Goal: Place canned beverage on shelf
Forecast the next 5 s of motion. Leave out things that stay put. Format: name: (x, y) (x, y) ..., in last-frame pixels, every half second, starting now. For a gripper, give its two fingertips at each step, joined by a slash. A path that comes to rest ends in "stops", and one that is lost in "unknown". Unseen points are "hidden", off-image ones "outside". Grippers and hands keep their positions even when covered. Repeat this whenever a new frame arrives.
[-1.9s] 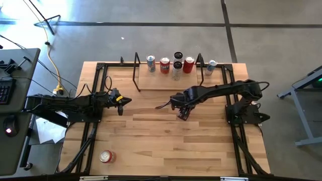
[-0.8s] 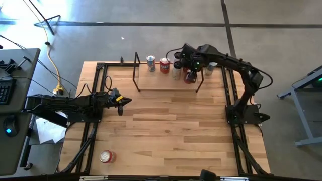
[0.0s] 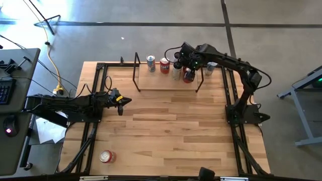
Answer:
red can with white lettering: (108, 157) (108, 157) (108, 157) (108, 157) (108, 157) (108, 157) (108, 157) (108, 157) (108, 157) (110, 154) (119, 143)
robot's left gripper: (132, 100)/(132, 100) (132, 100)/(132, 100) (132, 100)/(132, 100) (133, 97)/(133, 97) (134, 106)/(134, 106) (124, 119)/(124, 119) (108, 134)/(108, 134) (103, 153)/(108, 160) (90, 165)/(96, 172) (102, 159)/(103, 159) (113, 147)/(113, 147)
robot's right gripper: (188, 75)/(191, 67) (187, 70)/(190, 62) (166, 82)/(167, 81) (157, 105)/(157, 105) (155, 106)/(155, 106) (155, 107)/(155, 107) (155, 110)/(155, 110) (156, 116)/(156, 116) (157, 121)/(157, 121) (159, 125)/(159, 125) (160, 128)/(160, 128)

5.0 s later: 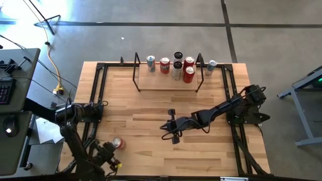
red can with white lettering: (119, 143) (130, 131) (135, 126) (137, 125) (138, 122) (139, 120) (139, 120) (141, 118) stops
robot's left gripper: (113, 147)/(113, 147) (124, 132)/(124, 132) (130, 119)/(130, 119) (127, 119)/(127, 119) (135, 130)/(135, 130) (132, 115)/(132, 115) (131, 126)/(131, 126) (137, 125)/(137, 125) (134, 114)/(134, 114) stops
robot's right gripper: (160, 128)/(160, 128) (161, 130)/(161, 130) (162, 131)/(162, 131) (162, 131)/(162, 131) (162, 130)/(162, 130) (163, 128)/(163, 128) (169, 127)/(169, 127) (169, 128)/(169, 128) (167, 124)/(167, 123) (154, 121)/(153, 111) (142, 118)/(142, 108)

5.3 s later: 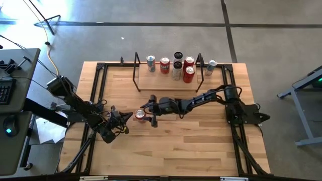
red can with white lettering: (141, 116) (141, 116) (141, 116) (142, 114) (148, 99) (157, 81) (159, 81) (160, 80) stops
robot's right gripper: (140, 118)/(140, 108) (140, 118)/(140, 108) (140, 117)/(141, 109) (141, 116)/(141, 108) (147, 100)/(148, 91) (155, 81)/(158, 75) (157, 80)/(160, 74) (158, 79)/(162, 72) (157, 79)/(162, 71) (154, 86)/(155, 83) (157, 82)/(157, 82)

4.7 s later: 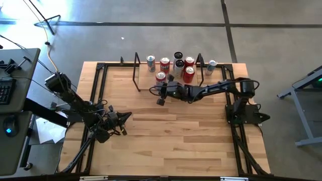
robot's right gripper: (154, 87)/(154, 86) (158, 82)/(158, 82) (162, 79)/(162, 79) (166, 81)/(166, 81) (183, 98)/(183, 98) (211, 73)/(211, 73) (214, 57)/(214, 57) (212, 56)/(215, 56) (210, 60)/(217, 60) (209, 61)/(217, 61) (209, 64)/(216, 63)

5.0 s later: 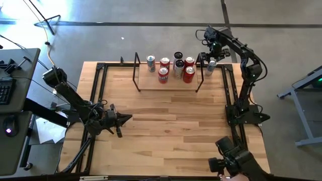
slim blue and silver can: (210, 68) (212, 71) (213, 72) (214, 72) (214, 72) (214, 72) (214, 72) (214, 72) (214, 71) (206, 81) (190, 90)
robot's right gripper: (209, 64)/(216, 63) (212, 67)/(218, 66) (214, 65)/(218, 63) (213, 63)/(219, 60) (214, 68)/(220, 65) (213, 69)/(220, 66) (213, 68)/(221, 65) (212, 73)/(219, 69) (213, 71)/(219, 68) (207, 74)/(213, 71) (197, 90)/(202, 86)

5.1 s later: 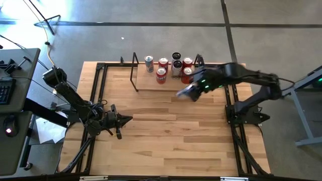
slim blue and silver can: (185, 92) (170, 105) (170, 108) stops
robot's left gripper: (133, 118)/(133, 118) (133, 119)/(133, 119) (133, 120)/(133, 120) (133, 120)/(133, 120) (133, 119)/(133, 121) (133, 120)/(133, 122) (133, 121)/(133, 122) (136, 124)/(136, 124) (152, 132)/(152, 133) (158, 116)/(162, 124) (163, 107)/(167, 116)
robot's right gripper: (190, 92)/(195, 88) (171, 110)/(176, 105) (169, 111)/(174, 106) (167, 112)/(174, 104) (165, 111)/(171, 103) (164, 107)/(169, 98) (178, 108)/(178, 107) (181, 119)/(181, 119) (181, 120)/(181, 120) (181, 117)/(181, 117) (179, 113)/(179, 113)

